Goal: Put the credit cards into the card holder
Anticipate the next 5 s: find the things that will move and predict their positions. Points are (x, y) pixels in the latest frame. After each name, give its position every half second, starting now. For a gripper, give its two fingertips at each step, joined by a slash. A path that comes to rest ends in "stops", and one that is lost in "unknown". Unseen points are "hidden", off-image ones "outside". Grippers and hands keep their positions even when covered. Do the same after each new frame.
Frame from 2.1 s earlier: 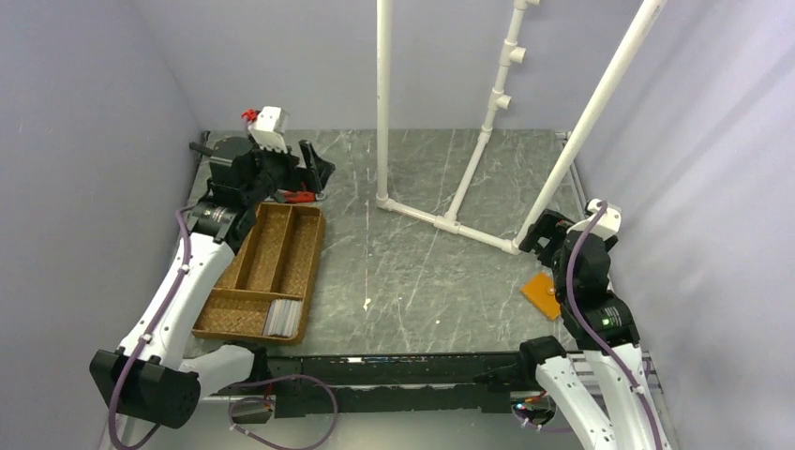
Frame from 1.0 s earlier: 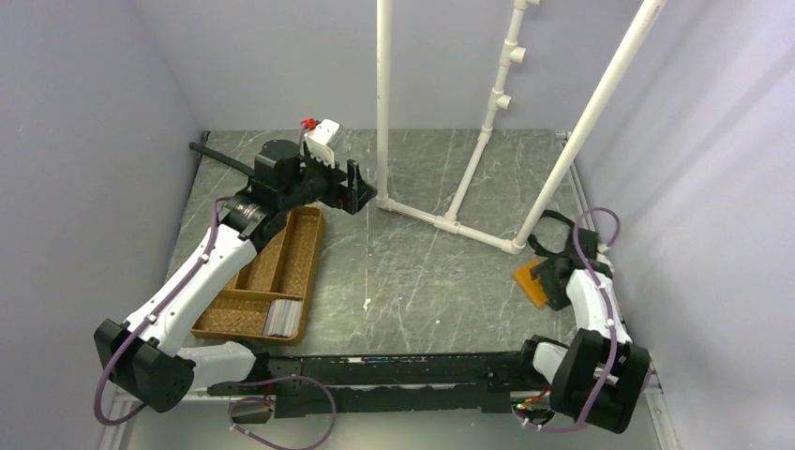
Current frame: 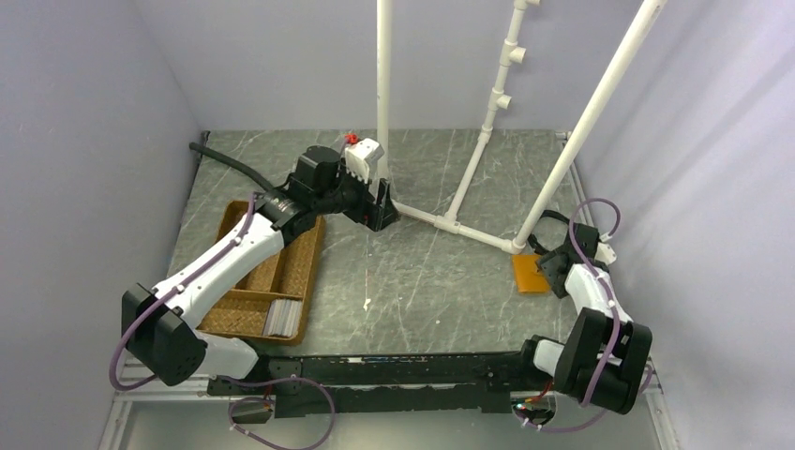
orange card holder: (532, 273) (497, 271) (482, 269) (478, 266) (471, 262) stops
robot's left gripper: (375, 200)/(400, 215) (402, 224)/(422, 231) (450, 264)/(451, 264) (470, 262)/(470, 262) (465, 266)/(465, 266) (464, 266)/(464, 266) (464, 266)/(464, 266) (444, 263)/(468, 267) (435, 253)/(457, 258) (446, 263)/(460, 265) (449, 265)/(457, 266)
robot's right gripper: (542, 270)/(554, 287) (483, 281)/(496, 291) (487, 268)/(505, 278) (483, 269)/(487, 271) (478, 259)/(493, 267) (477, 258)/(483, 261) (490, 273)/(490, 273) (485, 262)/(485, 262) (483, 243)/(483, 243) (519, 288)/(521, 289) (483, 255)/(503, 262)

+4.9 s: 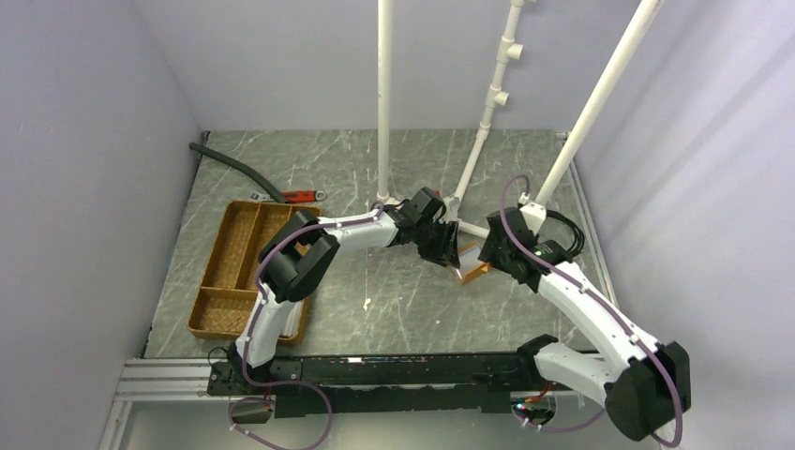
robot's left gripper: (447, 265)/(459, 266) (453, 264)/(457, 264) (440, 257)/(458, 258) (438, 261)/(453, 261) (436, 262)/(443, 261) (449, 258)/(449, 258) (450, 263)/(450, 263) (448, 262)/(448, 262) stops
robot's right gripper: (488, 253)/(507, 260) (476, 252)/(488, 256) (488, 282)/(489, 283) (475, 276)/(476, 277) (471, 276)/(472, 277) (467, 273)/(476, 277) (471, 245)/(495, 253) (458, 262)/(478, 272) (458, 253)/(481, 263) (466, 258)/(490, 269) (452, 253)/(476, 262)

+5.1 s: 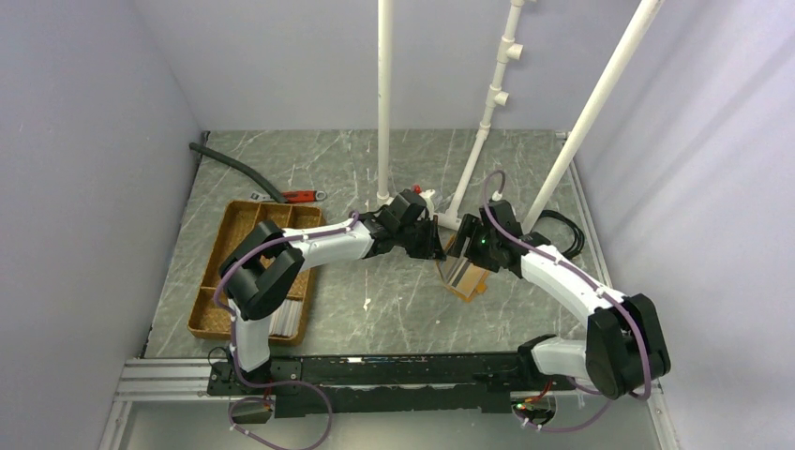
robot's left gripper: (445, 258)/(445, 258) (443, 258)/(443, 258) (445, 255)/(445, 255) (442, 258)/(442, 258) (412, 252)/(429, 249) (438, 270)/(438, 270) (435, 269)/(435, 269) (417, 256)/(439, 255) (290, 290)/(327, 281) (264, 304)/(297, 283) (270, 300)/(295, 278)
robot's right gripper: (450, 251)/(474, 261) (448, 253)/(472, 263) (460, 263)/(485, 272) (446, 250)/(462, 259) (436, 251)/(444, 259) (443, 251)/(453, 257) (465, 274)/(467, 275) (454, 270)/(469, 273) (444, 270)/(462, 270) (433, 267)/(451, 265) (423, 273)/(440, 270)

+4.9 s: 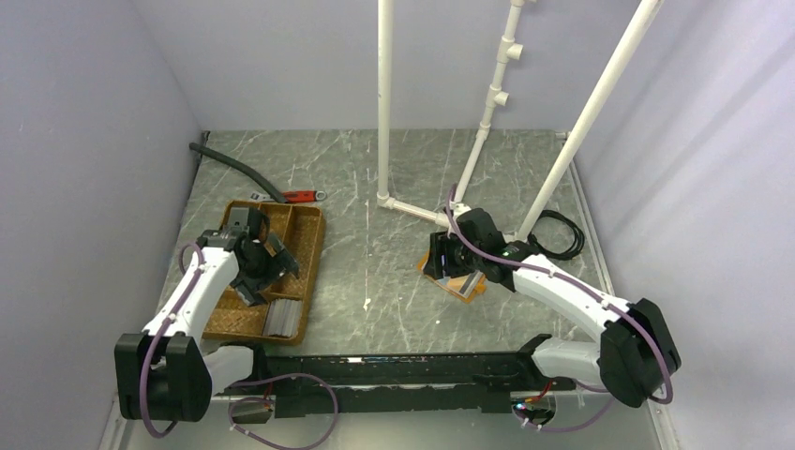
wicker tray: (258, 272) (267, 261) (271, 257) (273, 257) (275, 258) (280, 260) (284, 262) (288, 264) stops
stack of cards: (283, 318) (293, 303) (299, 298) (303, 297) (308, 296) (316, 295) (325, 294) (332, 293) stops
silver card with black stripe: hidden (280, 298) (274, 299) (265, 300) (260, 301) (267, 304) (275, 306) (282, 308) stops
robot's left gripper: (268, 301)/(296, 277) (283, 286)/(291, 278) (275, 277)/(302, 253) (279, 292)/(306, 271) (293, 287)/(317, 267) (298, 290)/(322, 269) (302, 299)/(329, 280) (317, 295)/(331, 283) (320, 293)/(328, 287) (321, 291)/(321, 291) (311, 285)/(311, 285)
robot's right gripper: (425, 271)/(442, 267) (419, 273)/(437, 269) (417, 274)/(434, 270) (409, 282)/(426, 278) (400, 287)/(416, 281) (397, 286)/(413, 281) (396, 286)/(413, 280) (390, 288)/(406, 283) (354, 281)/(365, 280) stops

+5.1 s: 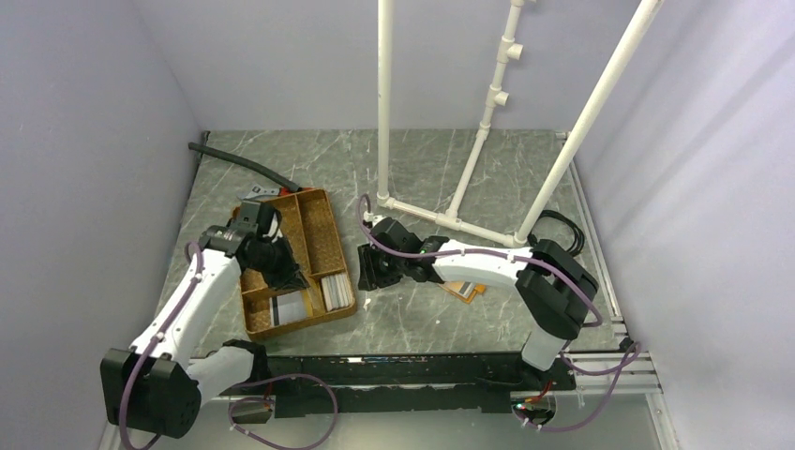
orange credit card: (312, 292) (337, 267) (366, 256) (409, 261) (461, 280) (458, 279) (458, 277) (457, 273) (453, 270) (447, 266) (443, 267)
robot's left gripper: (308, 284)/(308, 284) (333, 260)/(333, 260) (354, 249)/(354, 249) (362, 249)/(377, 241) (427, 257)/(427, 257) (433, 263)/(433, 263) (433, 263)/(433, 263) (433, 263)/(433, 263) (433, 263)/(433, 263) (433, 264)/(433, 264) (423, 264)/(424, 264)
robot's right gripper: (360, 287)/(370, 283) (366, 270)/(381, 265) (373, 264)/(377, 264) (423, 250)/(423, 250) (465, 284)/(465, 284) (463, 282)/(463, 282) (463, 276)/(463, 276) (461, 274)/(461, 274) (461, 267)/(461, 267) (450, 262)/(456, 267) (458, 268)/(463, 271)

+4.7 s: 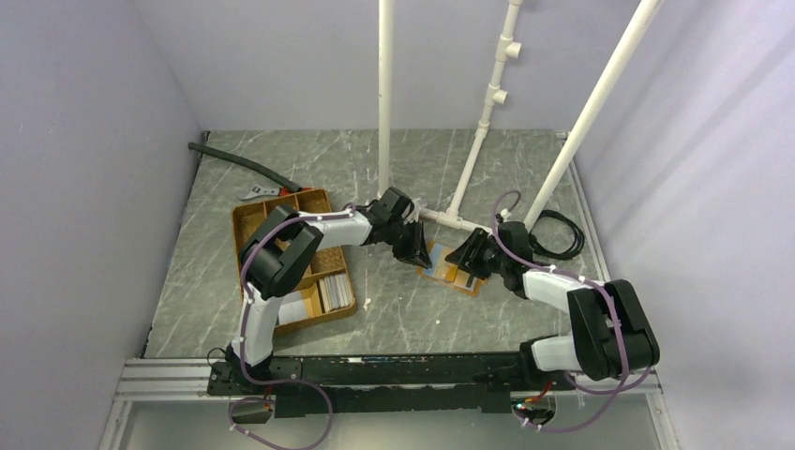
orange card holder: (452, 270) (455, 274) (459, 278) (461, 279) (460, 279) (460, 278) (462, 275) (465, 273) (469, 270) (477, 268) (487, 269)
orange credit card: (445, 265) (441, 268) (444, 272) (446, 273) (445, 272) (445, 271) (449, 271) (460, 270) (474, 269) (488, 268) (502, 270)
robot's left gripper: (429, 266)/(431, 266) (426, 266)/(426, 266) (425, 266)/(425, 266) (425, 264)/(432, 264) (433, 270)/(444, 269) (435, 276)/(447, 276) (442, 279)/(452, 276) (451, 276)/(459, 273) (457, 269)/(464, 267) (467, 262)/(475, 260) (493, 264)/(502, 262)
robot's right gripper: (448, 258)/(458, 264) (455, 269)/(456, 269) (448, 268)/(459, 274) (459, 275)/(460, 275) (461, 276)/(461, 276) (459, 274)/(459, 274) (461, 273)/(461, 273) (461, 270)/(461, 270) (467, 273)/(468, 274) (492, 276)/(495, 279) (518, 278)/(523, 284)

